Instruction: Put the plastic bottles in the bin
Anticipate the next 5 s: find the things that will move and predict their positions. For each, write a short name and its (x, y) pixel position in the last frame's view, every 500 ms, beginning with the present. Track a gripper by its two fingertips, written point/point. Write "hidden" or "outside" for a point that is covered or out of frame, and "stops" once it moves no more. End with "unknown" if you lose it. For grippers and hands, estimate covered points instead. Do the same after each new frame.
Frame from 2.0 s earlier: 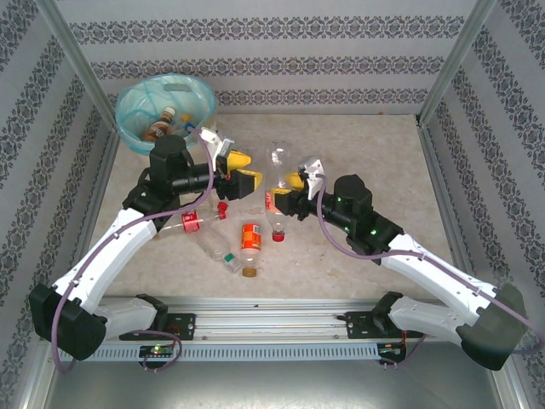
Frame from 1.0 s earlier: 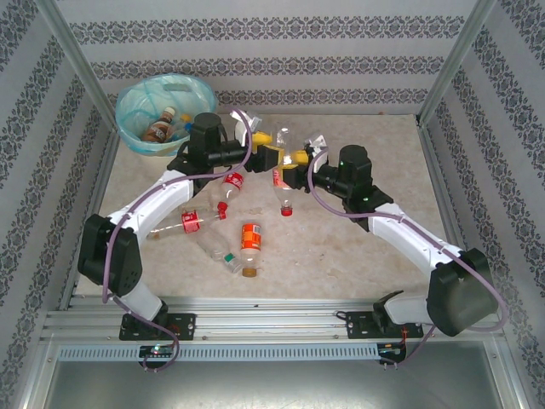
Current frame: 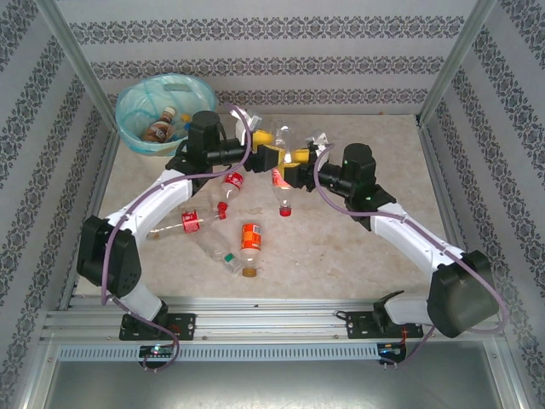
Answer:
clear bottle with red label and cap: (284, 169) (275, 171) (267, 174) (220, 123) (162, 58) (159, 92) (156, 128) (157, 131) (159, 129) (162, 126) (161, 124)
bin with blue liner: (170, 135) (170, 135) (170, 135) (170, 135) (170, 135) (170, 135) (170, 135) (168, 134) (165, 134) (161, 133) (159, 133)
robot's left gripper: (274, 139)/(284, 152) (278, 140)/(283, 154) (276, 142)/(276, 153) (249, 119)/(258, 132) (138, 33)/(164, 39) (162, 79)/(181, 85) (159, 98)/(177, 102) (155, 77)/(173, 80) (161, 86)/(178, 87) (159, 94)/(175, 94) (148, 98)/(167, 96)
robot's right gripper: (279, 166)/(288, 157) (274, 172)/(280, 161) (266, 181)/(272, 167) (271, 173)/(288, 151) (283, 161)/(304, 144) (285, 165)/(307, 148) (284, 167)/(306, 150) (281, 167)/(302, 151) (280, 168)/(301, 152) (281, 170)/(301, 155) (281, 173)/(301, 158)

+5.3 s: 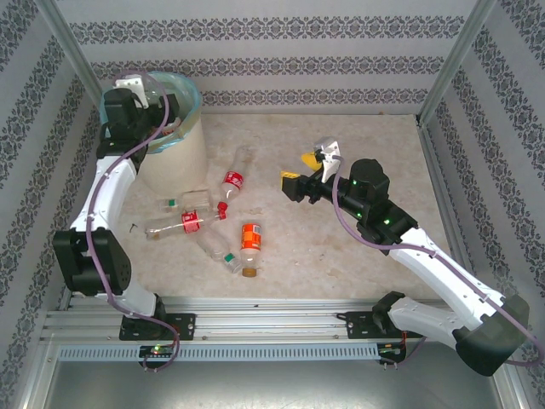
bottle with orange label: (250, 247) (250, 247) (250, 247) (250, 247) (250, 247) (250, 247) (250, 247) (251, 246) (258, 236) (273, 211) (288, 187)
robot's left gripper: (142, 102)/(169, 97) (134, 86)/(155, 83) (145, 105)/(157, 103) (152, 118)/(164, 117) (146, 109)/(164, 107) (138, 98)/(160, 99) (184, 142)/(206, 153) (180, 142)/(203, 154) (180, 141)/(203, 154) (189, 142)/(211, 154) (233, 153)/(245, 170)
robot's right gripper: (281, 173)/(301, 158) (281, 173)/(301, 159) (280, 175)/(300, 161) (280, 175)/(299, 162) (277, 176)/(296, 164) (248, 202)/(271, 191) (245, 232)/(271, 226) (243, 237)/(265, 234) (248, 230)/(267, 229) (256, 221)/(272, 221) (284, 173)/(298, 170)

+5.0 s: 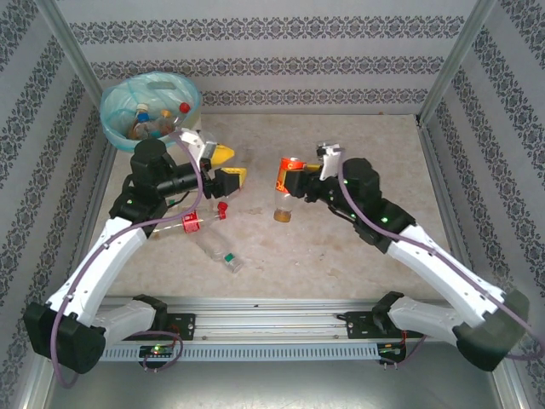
bottle with orange label: (288, 187) (277, 187) (268, 188) (248, 166) (207, 112) (171, 75) (153, 112) (147, 128) (148, 130) (148, 125) (149, 117)
robot's left gripper: (234, 154)/(246, 171) (262, 176)/(263, 196) (267, 180)/(266, 198) (265, 183)/(265, 197) (246, 152)/(253, 166) (148, 65)/(169, 69) (131, 102)/(151, 104) (125, 102)/(153, 104) (135, 111)/(156, 113) (130, 92)/(149, 93) (131, 84)/(159, 86)
robot's right gripper: (284, 173)/(298, 169) (279, 173)/(289, 162) (263, 181)/(271, 168) (259, 182)/(270, 165) (287, 169)/(311, 152) (301, 159)/(327, 148) (309, 163)/(335, 152) (306, 165)/(331, 155) stops

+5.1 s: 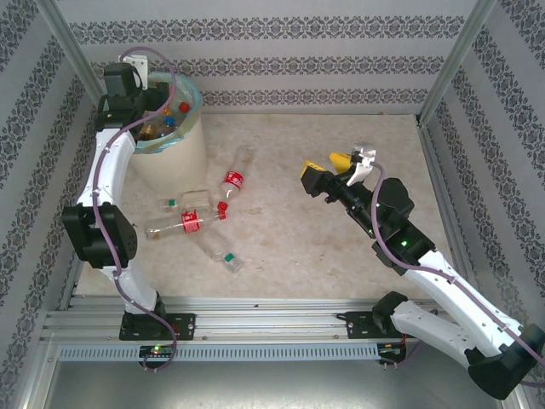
clear bottle with green cap: (217, 249) (217, 249) (217, 249) (217, 249) (217, 249) (219, 247) (227, 240) (259, 199) (273, 168) (257, 170) (243, 176)
robot's left gripper: (132, 85)/(160, 87) (137, 89)/(160, 91) (137, 84)/(161, 86) (150, 132)/(178, 137) (150, 172)/(177, 177) (142, 169)/(172, 172) (145, 167)/(174, 171) (186, 146)/(214, 161) (231, 142)/(236, 173) (252, 158)/(247, 193) (252, 166)/(249, 188)
robot's right gripper: (305, 162)/(330, 156) (302, 163)/(326, 157) (261, 169)/(284, 161) (218, 241)/(238, 223) (210, 254)/(230, 235) (214, 259)/(229, 244) (222, 255)/(235, 243) (255, 211)/(268, 201) (272, 187)/(282, 173) (254, 193)/(259, 175) (243, 203)/(247, 184)

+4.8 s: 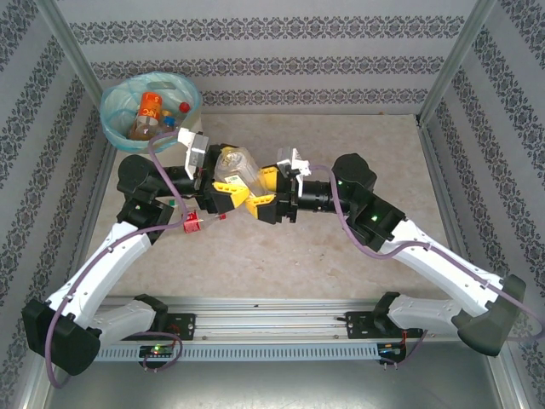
clear bottle with green cap: (244, 176) (241, 175) (236, 152) (258, 126) (270, 115) (272, 115) (271, 111) (252, 92) (216, 78) (171, 84) (150, 95)
robot's left gripper: (253, 162)/(249, 190) (251, 163)/(250, 183) (239, 139)/(245, 157) (261, 115)/(270, 129) (268, 104)/(279, 116) (271, 103)/(281, 115) (272, 103)/(281, 115) (248, 76)/(261, 90) (214, 45)/(233, 57) (119, 20)/(143, 21) (138, 77)/(155, 78)
robot's right gripper: (245, 202)/(249, 183) (243, 202)/(248, 178) (254, 188)/(271, 157) (276, 143)/(301, 122) (284, 128)/(306, 115) (288, 124)/(309, 114) (289, 124)/(310, 114) (296, 120)/(318, 110) (302, 118)/(325, 110) (297, 126)/(320, 117) (287, 136)/(310, 126)

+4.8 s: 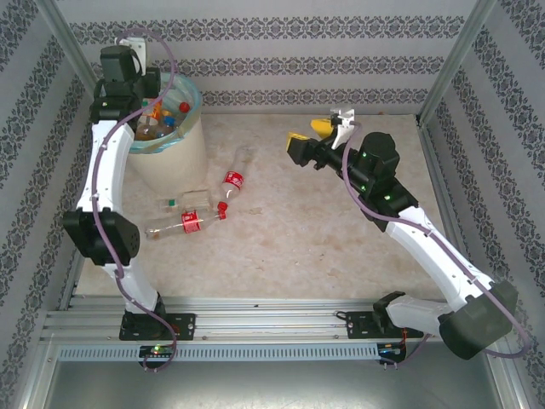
clear bottle with green cap: (145, 88) (157, 107) (159, 108) (161, 111) (163, 113) (165, 115) (158, 104) (152, 117) (158, 125) (162, 129) (163, 129)
robot's left gripper: (132, 70)/(150, 72) (146, 88)/(163, 89) (154, 89)/(170, 91) (167, 83)/(183, 88) (164, 89)/(180, 92) (155, 91)/(171, 93) (143, 82)/(161, 84) (138, 92)/(156, 95) (149, 108)/(174, 114) (153, 110)/(167, 112) (157, 107)/(170, 109)
robot's right gripper: (289, 134)/(311, 124) (288, 137)/(310, 128) (287, 139)/(309, 129) (288, 139)/(311, 129) (290, 141)/(313, 131) (290, 142)/(313, 132) (288, 143)/(311, 133) (286, 144)/(309, 135) stops

